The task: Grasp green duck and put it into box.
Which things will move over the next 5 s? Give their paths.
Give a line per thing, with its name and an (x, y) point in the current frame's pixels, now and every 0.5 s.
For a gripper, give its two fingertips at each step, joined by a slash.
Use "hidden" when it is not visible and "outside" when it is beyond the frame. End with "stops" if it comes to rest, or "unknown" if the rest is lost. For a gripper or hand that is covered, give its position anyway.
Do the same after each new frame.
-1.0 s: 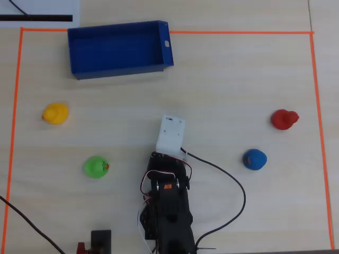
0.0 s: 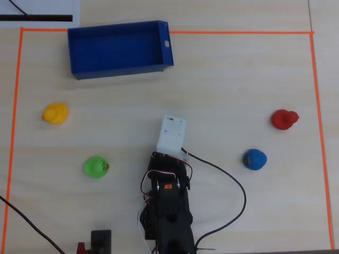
green duck: (96, 167) (96, 167) (96, 167) (96, 167) (96, 167) (96, 167) (96, 166) (107, 121) (121, 64) (118, 45) (114, 50)
gripper: (164, 156)/(163, 156) (168, 152)/(156, 148) (127, 160)/(113, 161) (90, 158)/(72, 166) (102, 165)/(86, 173) (101, 162)/(84, 170) (106, 164)/(97, 168) (98, 90)/(93, 88) (134, 48)/(131, 45) (118, 60)/(107, 51) (116, 62)/(116, 61)

